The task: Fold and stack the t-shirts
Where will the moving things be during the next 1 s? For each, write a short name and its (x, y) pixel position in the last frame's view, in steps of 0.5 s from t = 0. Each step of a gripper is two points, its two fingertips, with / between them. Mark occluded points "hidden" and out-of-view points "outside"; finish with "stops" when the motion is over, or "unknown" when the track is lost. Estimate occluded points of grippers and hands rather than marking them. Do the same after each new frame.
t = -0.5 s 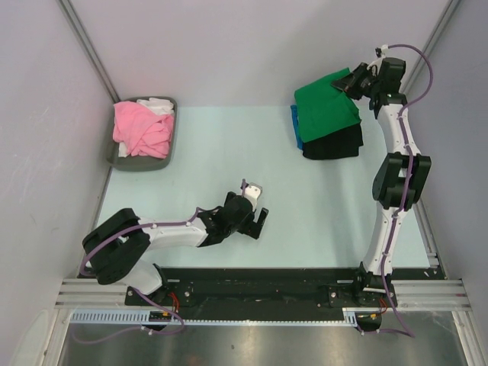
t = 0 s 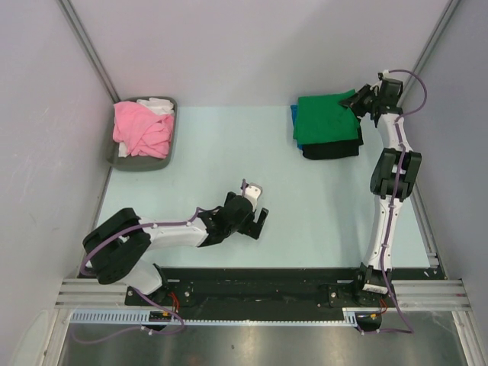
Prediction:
robot's right gripper: (340, 104)/(340, 104) (346, 99)/(361, 110) (379, 110)/(398, 123)

